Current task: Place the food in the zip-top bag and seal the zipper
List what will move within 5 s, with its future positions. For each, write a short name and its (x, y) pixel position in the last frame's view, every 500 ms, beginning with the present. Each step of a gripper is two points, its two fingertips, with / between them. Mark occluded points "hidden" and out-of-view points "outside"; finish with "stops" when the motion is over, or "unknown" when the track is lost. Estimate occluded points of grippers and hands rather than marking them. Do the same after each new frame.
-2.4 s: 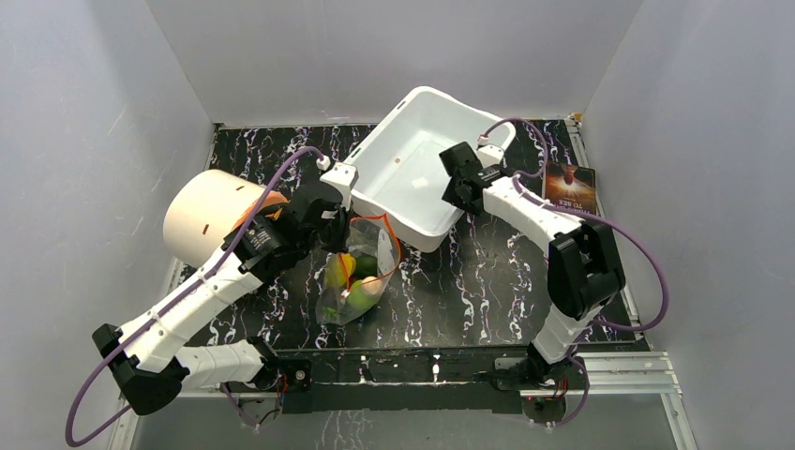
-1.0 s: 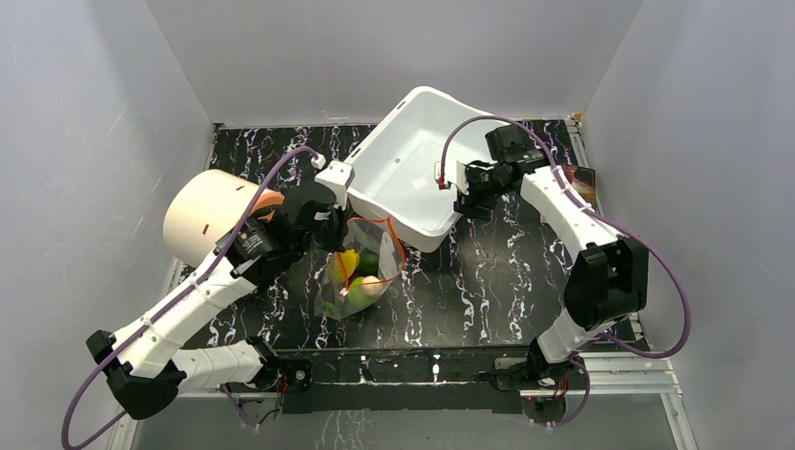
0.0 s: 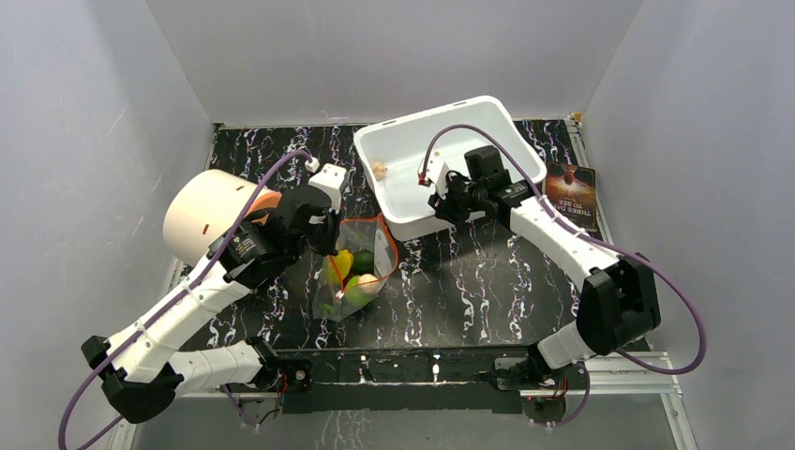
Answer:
robot's right gripper: (433, 214)/(436, 207) (415, 217)/(419, 211) (396, 192)/(408, 182) (384, 166)/(406, 164) (380, 159)/(400, 160) (381, 150)/(400, 154) (385, 157)/(402, 160) (387, 157)/(397, 159) (387, 161)/(403, 167) (384, 156)/(402, 162) (390, 162)/(401, 163)

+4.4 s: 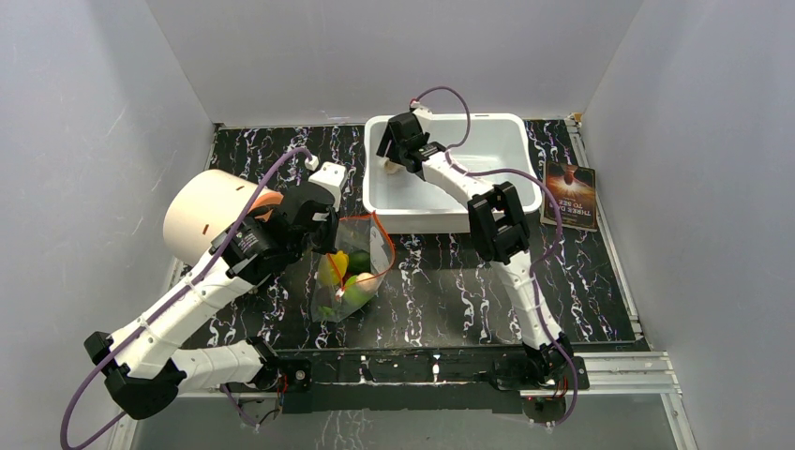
beige garlic bulb: (391, 165) hidden (396, 167) (407, 165) (407, 157) (415, 178) (390, 221) (377, 249) (368, 272) (359, 294) (362, 295)
clear zip-top bag with red zipper: (352, 267) (352, 267) (352, 267) (353, 267) (354, 267) (355, 268) (362, 269) (366, 267) (369, 265) (372, 263) (380, 261)
robot's left gripper: (334, 231)/(334, 231) (334, 231)/(334, 231) (335, 230)/(335, 230) (340, 229)/(340, 229) (344, 231)/(344, 231) (345, 232)/(345, 232) (346, 232)/(346, 232) (348, 230)/(348, 230) (349, 229)/(349, 229) (351, 228)/(351, 228) (362, 221)/(362, 221)
robot's right gripper: (383, 149)/(401, 155) (387, 163)/(403, 165) (391, 161)/(401, 162) (403, 160)/(413, 161) (403, 148)/(413, 148) (409, 149)/(419, 149) (401, 185)/(410, 181) (373, 229)/(381, 223) (368, 240)/(385, 228) (380, 205)/(403, 195) (424, 176)/(450, 173)

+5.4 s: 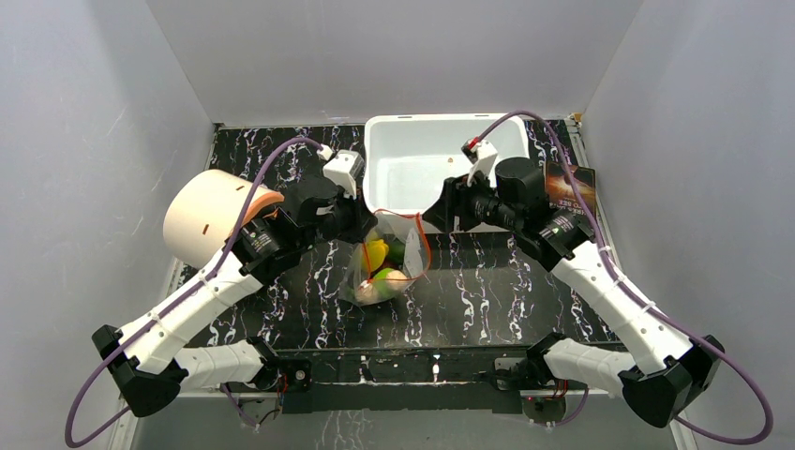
clear zip-top bag with red zipper: (386, 259) (396, 264) (399, 265) (401, 263) (402, 262) (402, 262) (402, 260) (401, 261) (398, 266) stops
robot's left gripper: (376, 219)/(376, 219) (390, 227)/(390, 227) (394, 230)/(398, 234) (373, 243)/(386, 261) (365, 263)/(374, 285) (370, 271)/(373, 281) (372, 273)/(372, 273) (364, 282)/(364, 282) (370, 288)/(370, 288) (369, 287)/(369, 287) (368, 292)/(369, 296)
robot's right gripper: (423, 215)/(437, 208) (423, 240)/(430, 216) (415, 226)/(415, 226) (421, 225)/(421, 225) (423, 219)/(423, 219) (423, 220)/(423, 220) (423, 226)/(430, 222) (412, 238)/(420, 222) (386, 297)/(386, 277) (374, 296)/(373, 282) (379, 298)/(378, 286)

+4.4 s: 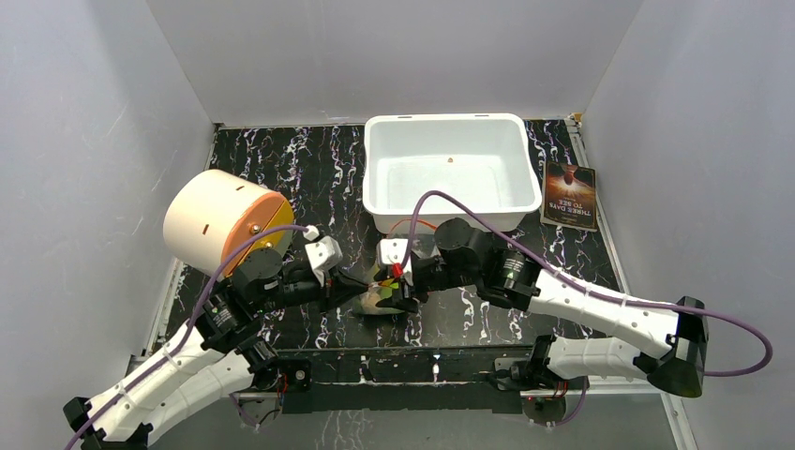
beige garlic bulb: (369, 301) (371, 303) (372, 304) (371, 305) (370, 305) (367, 306) (363, 312) (364, 315) (361, 313) (356, 309) (351, 304)
clear zip-top bag with red zipper: (396, 270) (397, 271) (399, 273) (398, 273) (397, 273) (396, 275) (394, 280) (394, 282) (392, 282) (389, 286) (386, 292)
robot's left gripper: (369, 287)/(369, 287) (369, 289)/(369, 289) (367, 295)/(370, 310) (375, 298)/(375, 299) (374, 298)/(374, 298) (372, 297)/(372, 297) (370, 296)/(370, 297) (375, 295)/(376, 302) (369, 290)/(369, 290) (359, 279)/(359, 279) (339, 266)/(339, 266)
robot's right gripper: (374, 303)/(373, 284) (377, 295)/(376, 283) (378, 296)/(377, 287) (375, 297)/(374, 288) (370, 302)/(368, 292) (367, 293)/(367, 292) (377, 294)/(377, 292) (373, 296)/(373, 294) (376, 292)/(376, 290) (400, 282)/(401, 280) (424, 280)/(425, 279)

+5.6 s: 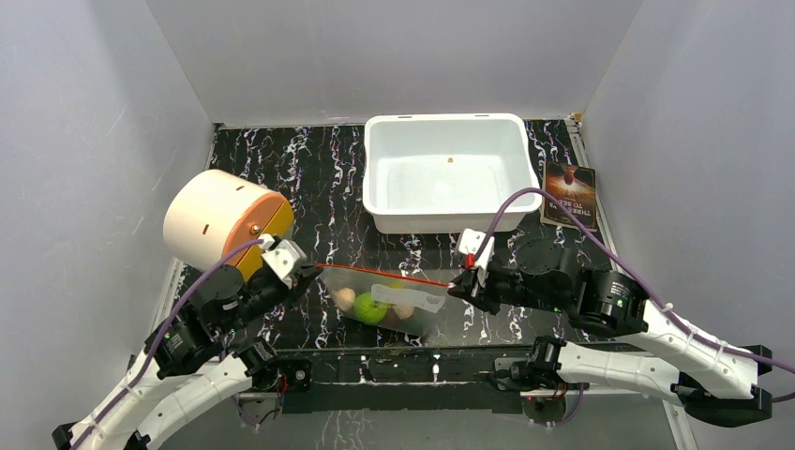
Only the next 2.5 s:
beige garlic bulb: (345, 298) (342, 321) (372, 300) stops
clear zip-top bag with red zipper: (383, 298) (379, 306) (397, 291) stops
robot's left gripper: (323, 265)/(323, 265) (336, 272)/(336, 272) (348, 262)/(348, 263) (327, 224)/(356, 235) (325, 211)/(364, 217) (311, 224)/(349, 227)
robot's right gripper: (446, 290)/(447, 289) (424, 287)/(425, 286) (439, 243)/(451, 236) (419, 235)/(452, 220) (425, 226)/(459, 223) (438, 227)/(471, 230)

